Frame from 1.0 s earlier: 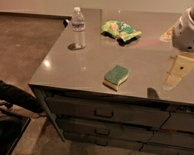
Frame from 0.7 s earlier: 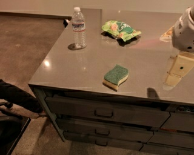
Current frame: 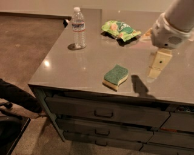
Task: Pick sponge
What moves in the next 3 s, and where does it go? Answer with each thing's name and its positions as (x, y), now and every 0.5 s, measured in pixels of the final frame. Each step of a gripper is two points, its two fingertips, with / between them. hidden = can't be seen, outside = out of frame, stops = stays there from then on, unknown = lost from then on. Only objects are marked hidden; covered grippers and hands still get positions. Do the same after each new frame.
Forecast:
robot gripper: (150, 81)/(141, 40) (140, 83)/(131, 46) (130, 90)/(120, 54) (125, 92)/(116, 59) (121, 88)/(114, 63) (119, 81)/(115, 66) (117, 74)/(115, 69)

